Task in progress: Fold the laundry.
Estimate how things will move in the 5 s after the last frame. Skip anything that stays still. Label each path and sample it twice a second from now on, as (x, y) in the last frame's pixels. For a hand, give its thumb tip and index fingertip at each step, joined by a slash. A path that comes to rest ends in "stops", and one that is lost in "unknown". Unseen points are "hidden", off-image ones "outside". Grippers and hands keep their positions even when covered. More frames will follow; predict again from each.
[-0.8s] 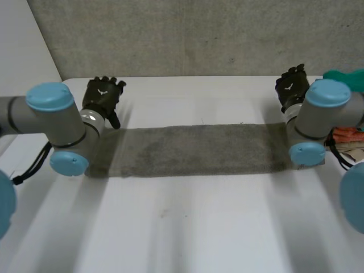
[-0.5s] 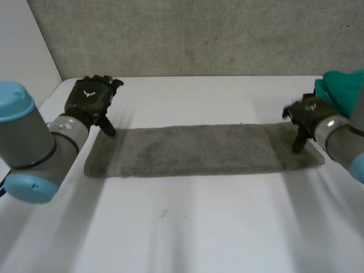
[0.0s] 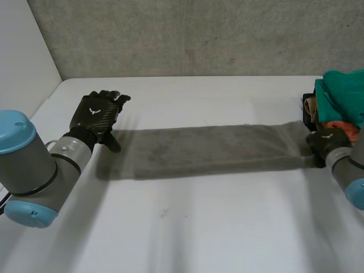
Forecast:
grey towel: (208, 151) (221, 155) (177, 160) (197, 167) (199, 173) (195, 175) (195, 175) (195, 175) (198, 142) (242, 88) (349, 78)
left robot hand: (118, 150)/(130, 98) (109, 142)/(117, 85) (113, 136)/(122, 77) (124, 141)/(135, 81) (150, 145)/(163, 83) (174, 149)/(196, 85) (191, 153)/(226, 86) (209, 158)/(257, 88) (207, 150)/(255, 81) (207, 137)/(255, 65) (210, 136)/(259, 59)
right robot hand: (316, 163)/(308, 140) (242, 119)/(224, 97) (195, 168)/(166, 123) (204, 157)/(186, 129) (215, 161)/(196, 120) (219, 177)/(196, 125) (218, 194)/(192, 145) (218, 212)/(188, 165) (216, 164)/(195, 129) (254, 97)/(240, 72) outside

